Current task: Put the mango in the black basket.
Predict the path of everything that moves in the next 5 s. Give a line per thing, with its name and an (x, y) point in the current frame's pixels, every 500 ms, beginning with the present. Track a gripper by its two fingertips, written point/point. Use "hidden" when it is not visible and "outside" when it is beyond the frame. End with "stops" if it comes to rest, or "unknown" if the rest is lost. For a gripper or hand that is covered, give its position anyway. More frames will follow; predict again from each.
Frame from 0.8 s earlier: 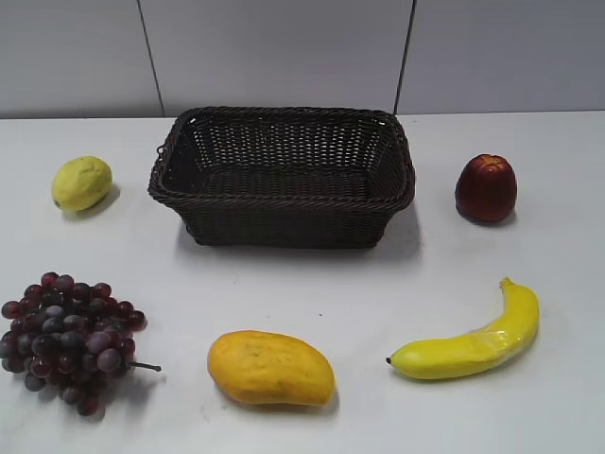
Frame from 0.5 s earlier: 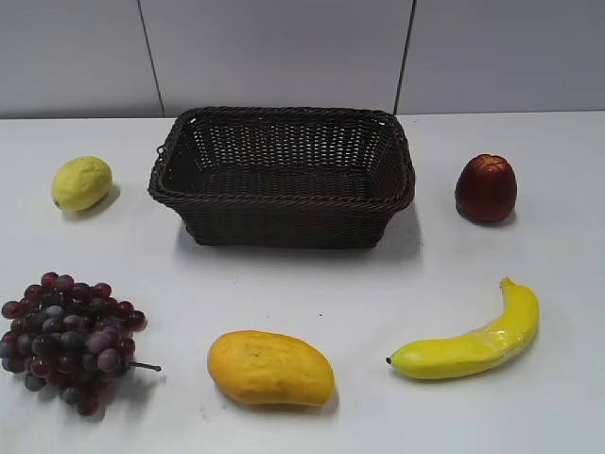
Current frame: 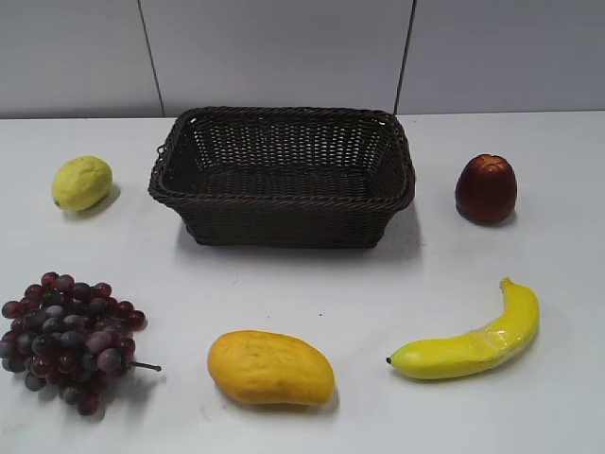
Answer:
orange-yellow mango: (270, 368) (270, 368) (270, 368) (270, 368) (270, 368) (270, 368) (270, 365) (266, 361) (306, 247) (307, 123) (303, 90)
robot's left gripper: outside outside outside outside (203, 188)/(191, 261) (272, 327)/(250, 396) (297, 330)/(278, 390) (288, 353)/(268, 408) (330, 237)/(313, 292) (364, 40)/(360, 103) (308, 82)/(312, 130)

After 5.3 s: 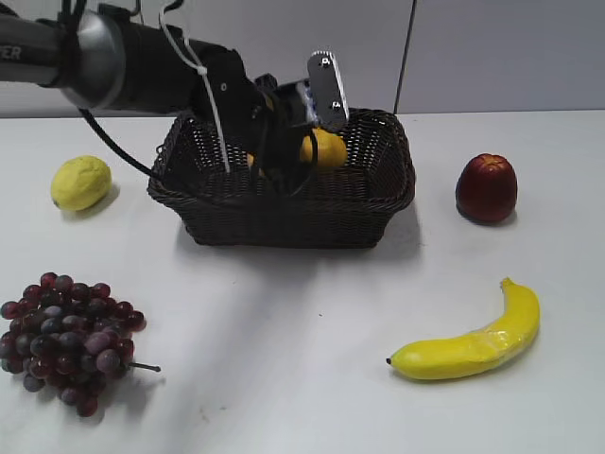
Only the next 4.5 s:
orange-yellow mango: (297, 154) (298, 167) (288, 180) (274, 189) stops
robot's left gripper: (308, 138)/(313, 180) (311, 130)/(321, 177) (283, 64)/(295, 112) (60, 79)/(95, 105) outside outside outside outside stops

